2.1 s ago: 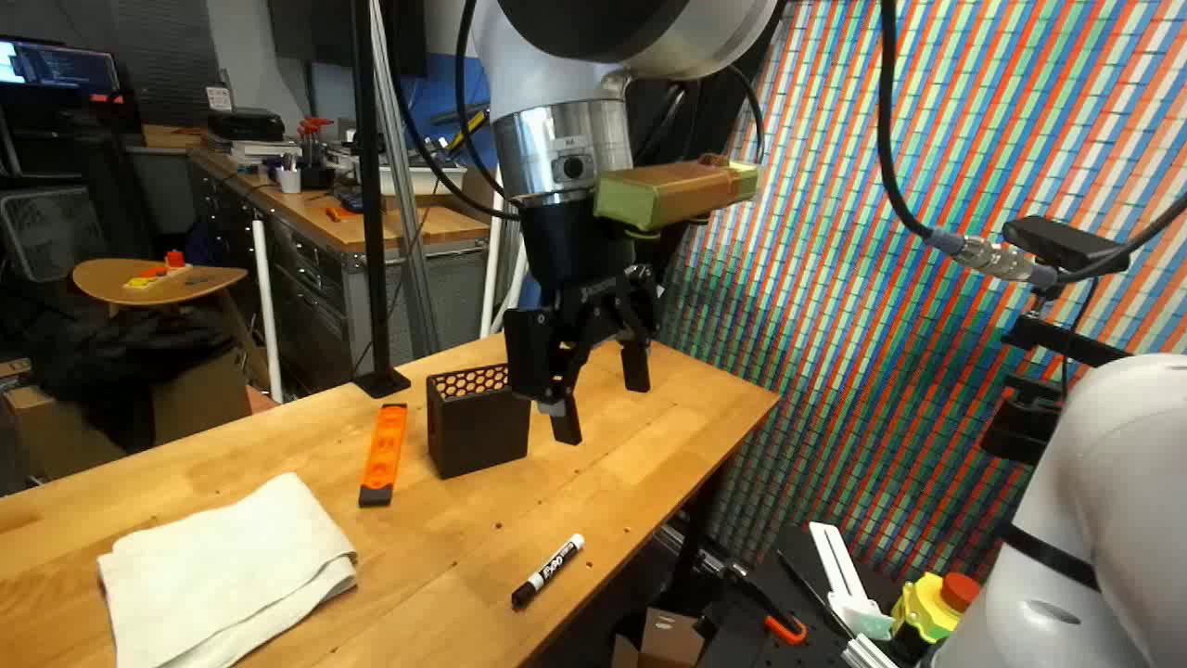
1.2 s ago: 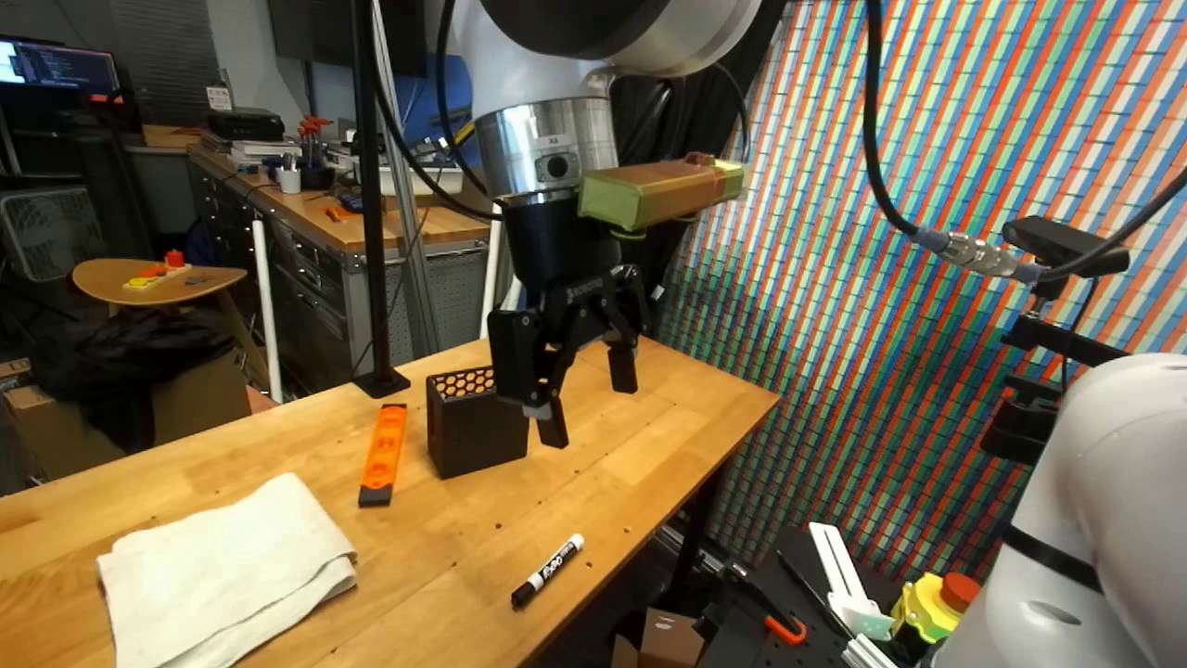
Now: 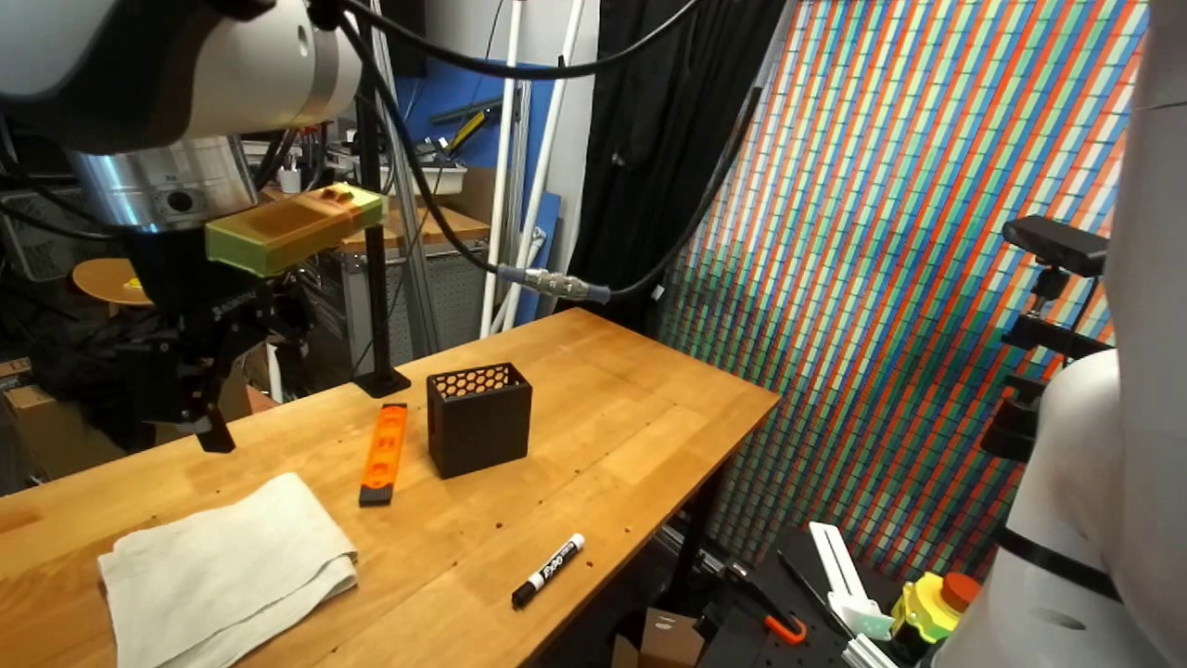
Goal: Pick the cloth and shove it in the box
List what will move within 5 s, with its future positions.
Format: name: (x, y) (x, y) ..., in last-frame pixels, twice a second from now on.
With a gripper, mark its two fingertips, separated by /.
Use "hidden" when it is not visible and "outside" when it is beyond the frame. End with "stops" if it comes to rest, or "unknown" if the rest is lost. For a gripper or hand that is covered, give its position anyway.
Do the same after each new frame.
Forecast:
white cloth: (223, 575) (223, 575) (223, 575) (223, 576) (225, 585) (225, 611) (192, 612) (202, 580) (298, 484) (395, 388) (433, 368)
gripper: (301, 383)/(231, 443) (241, 423)/(180, 482) (230, 468)/(186, 526) (248, 509)/(218, 566) (247, 545)/(226, 592) (231, 610)/(225, 626) (181, 639)/(169, 654) (214, 520)/(199, 532) (374, 364)/(364, 369) (424, 318)/(414, 322) (456, 349)/(447, 353)

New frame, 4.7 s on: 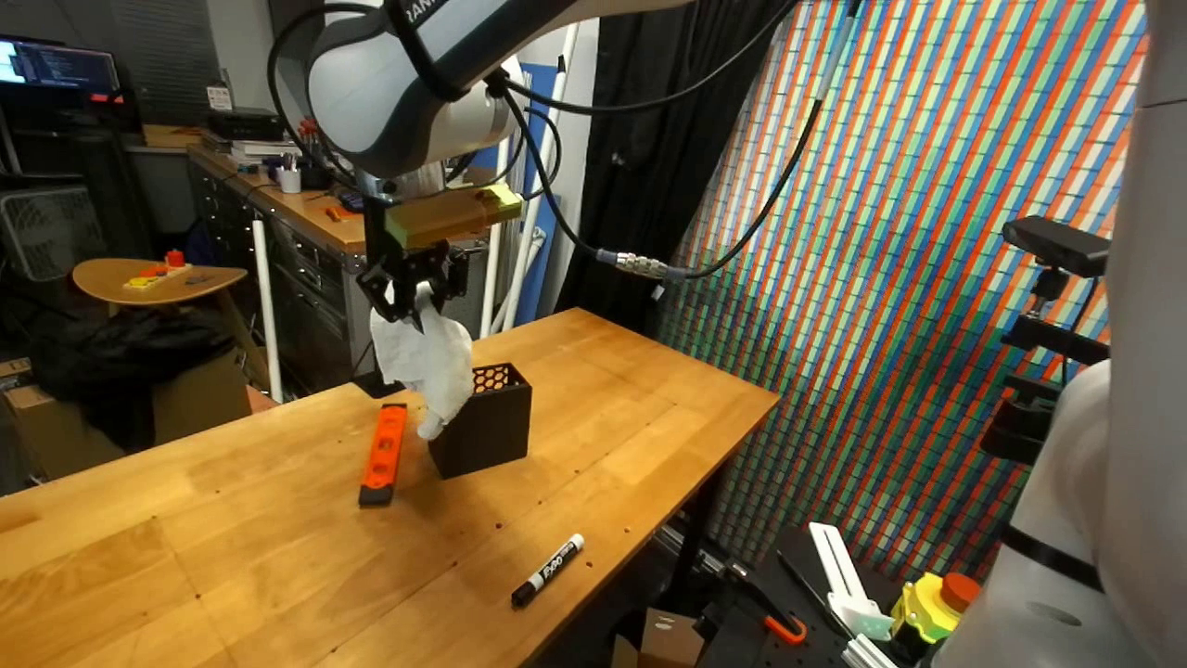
white cloth: (427, 356) (436, 375) (446, 393) (452, 395) (458, 395) (457, 396) (452, 398) stops
gripper: (433, 328)/(424, 333) (460, 355)/(451, 358) (455, 370)/(445, 373) (469, 367)/(460, 370) (481, 383)/(472, 387) (480, 393)/(472, 397) (490, 385)/(458, 399) (480, 346)/(424, 368) (465, 339)/(433, 351) (456, 363)/(455, 363) (460, 386)/(459, 387)

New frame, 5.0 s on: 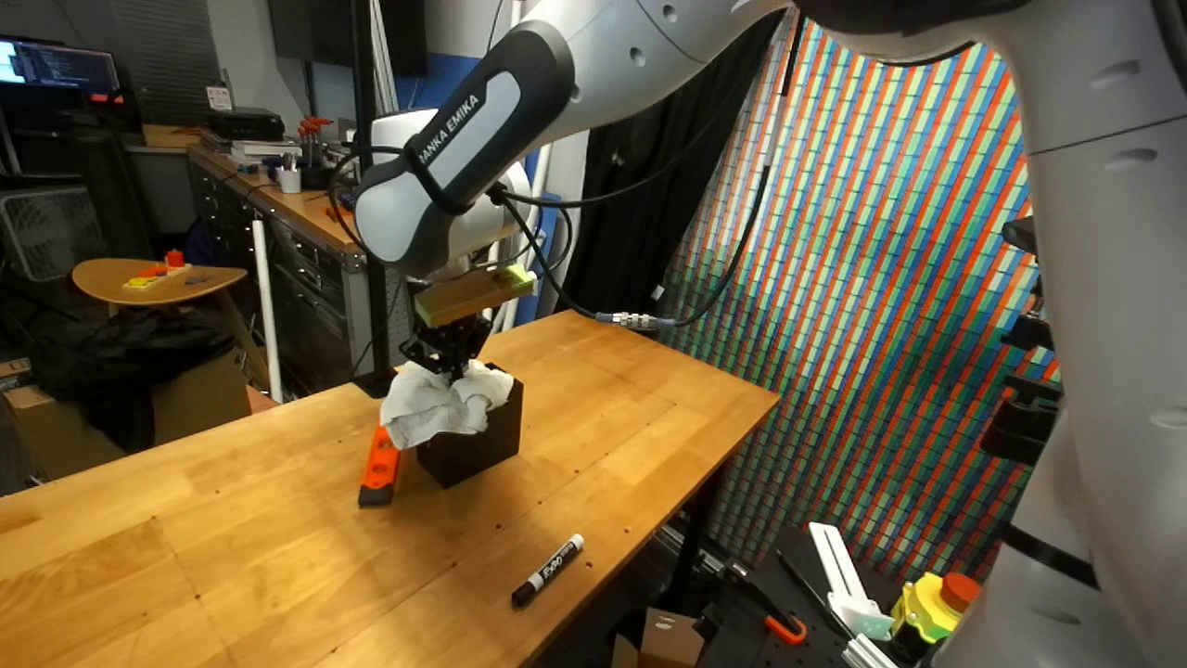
white cloth: (445, 403) (426, 414) (421, 419) (427, 416) stops
black mesh box: (467, 427) (462, 436) (460, 442) (452, 447) stops
gripper: (460, 386)/(459, 387) (460, 450)/(459, 451) (457, 468)/(456, 468) (444, 450)/(444, 450) (426, 384)/(426, 384) (365, 387)/(364, 387) (325, 436)/(325, 436) (350, 454)/(350, 455) (357, 473)/(356, 473) (349, 432)/(348, 432) (357, 402)/(357, 403)

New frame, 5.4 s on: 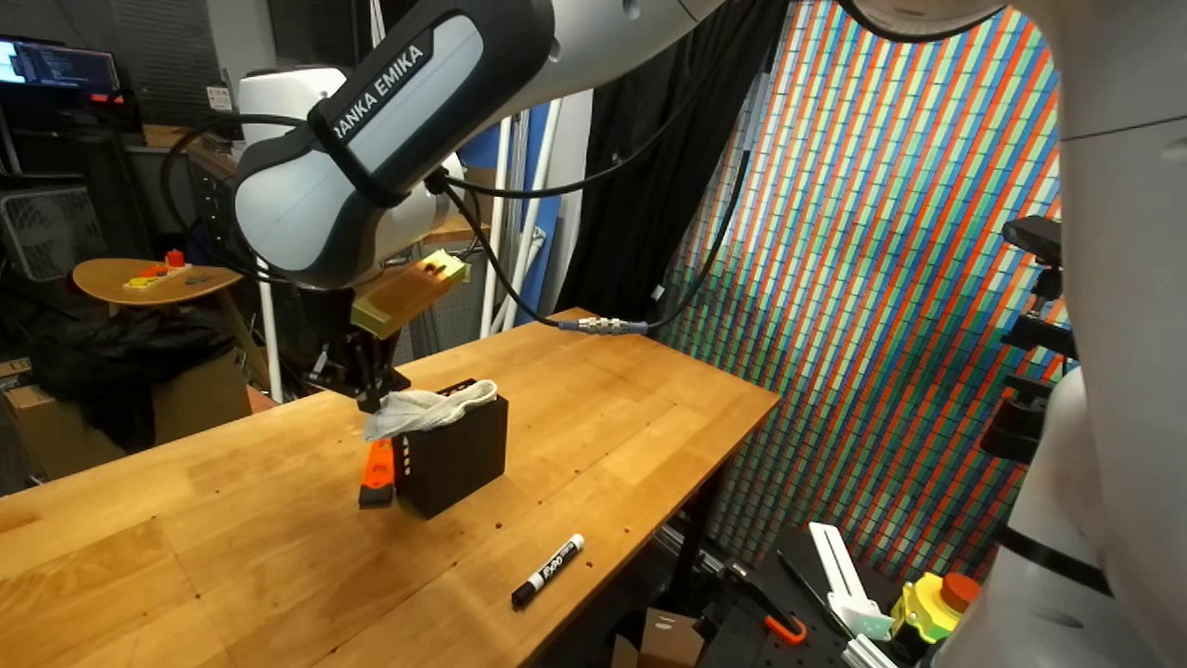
white cloth: (430, 414) (433, 413) (439, 411) (450, 408) (458, 406) (466, 405) (476, 409) (478, 420) stops
black mesh box: (449, 449) (449, 449) (452, 448) (458, 444) (464, 441) (467, 440) (474, 442) (478, 450) stops
gripper: (372, 407)/(371, 407) (382, 412)/(382, 412) (402, 409)/(402, 410) (415, 407)/(414, 407) (425, 400)/(425, 401) (444, 396)/(444, 397) (464, 407)/(463, 408) (472, 435)/(472, 436) (470, 447)/(470, 447) (457, 414)/(457, 414) (477, 381)/(477, 381)

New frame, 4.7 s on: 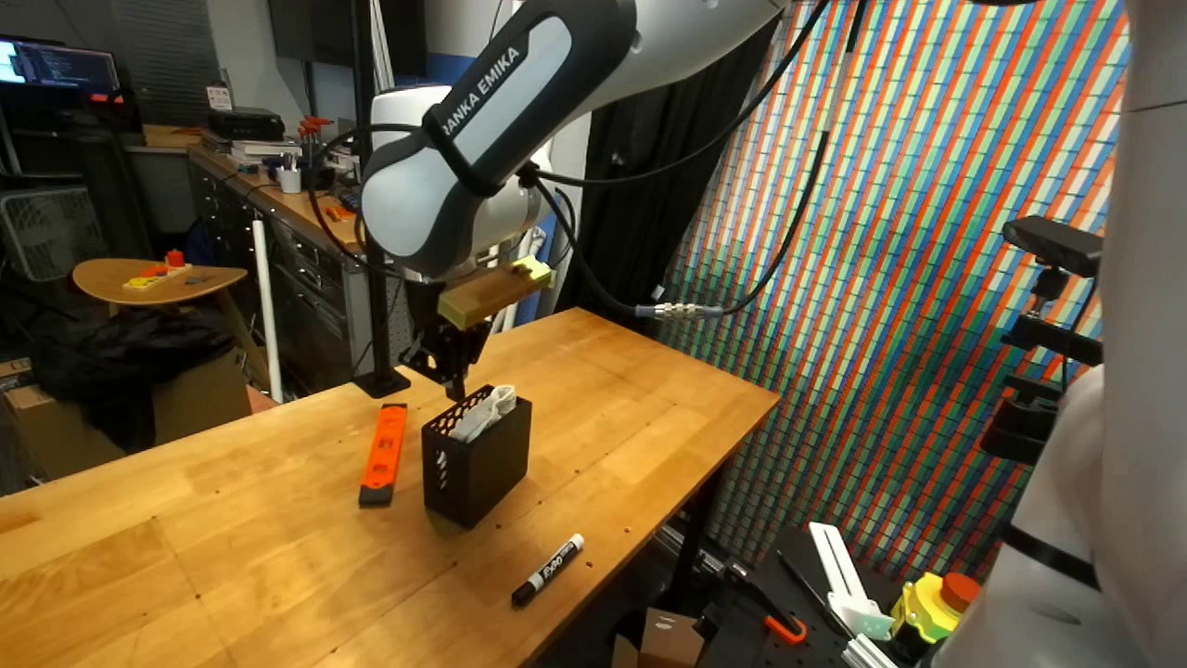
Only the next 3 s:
white cloth: (477, 427) (477, 427) (475, 440) (474, 454) (470, 463) (463, 467) (457, 471)
gripper: (458, 396)/(458, 396) (484, 384)/(484, 384) (488, 400)/(488, 400) (487, 433)/(486, 434) (474, 471)/(474, 472) (468, 481)/(468, 481) (459, 437)/(458, 438)

